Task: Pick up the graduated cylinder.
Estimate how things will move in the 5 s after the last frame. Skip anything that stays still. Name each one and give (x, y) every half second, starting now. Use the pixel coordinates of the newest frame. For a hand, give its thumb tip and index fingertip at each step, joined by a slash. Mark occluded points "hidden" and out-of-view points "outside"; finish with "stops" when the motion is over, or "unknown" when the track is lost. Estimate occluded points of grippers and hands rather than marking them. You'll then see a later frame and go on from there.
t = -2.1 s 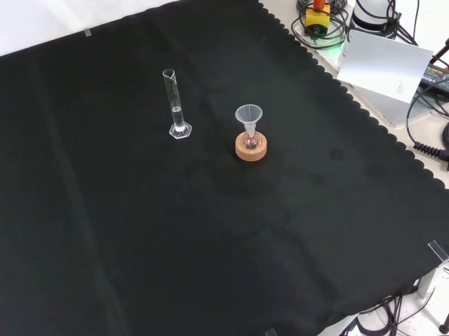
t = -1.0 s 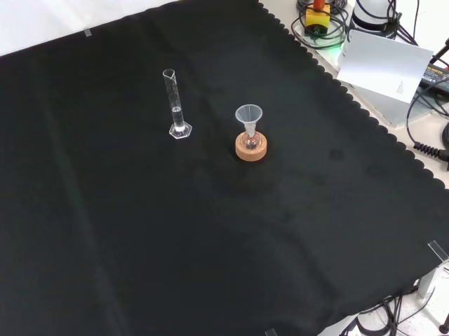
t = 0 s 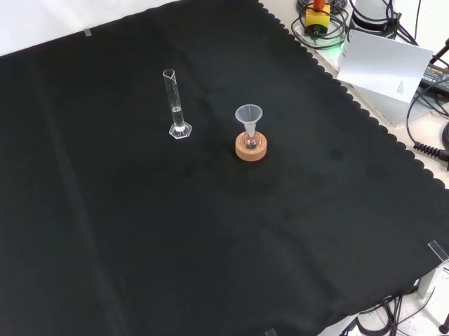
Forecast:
white and black robot hand: outside (189, 19)/(146, 10) (188, 40)/(145, 34) (182, 30)/(140, 21) (180, 21)/(141, 11) (194, 64)/(151, 57) (194, 76)/(152, 72) (193, 89)/(153, 86) (192, 94)/(149, 90) (193, 97)/(150, 94) (192, 100)/(151, 98)

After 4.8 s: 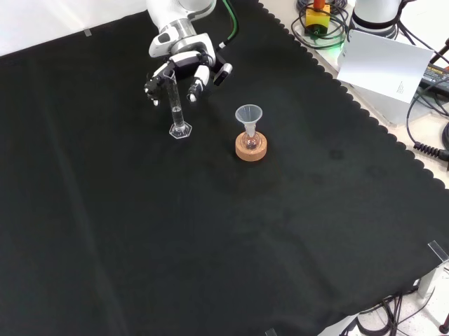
white and black robot hand: (193, 99)/(151, 97) (191, 102)/(151, 100) (189, 104)/(152, 102) (187, 106)/(154, 104) (185, 106)/(156, 107) (186, 105)/(157, 108) (188, 104)/(159, 107) (188, 104)/(160, 107) (187, 105)/(161, 108) (185, 105)/(164, 108) (184, 106)/(167, 108)

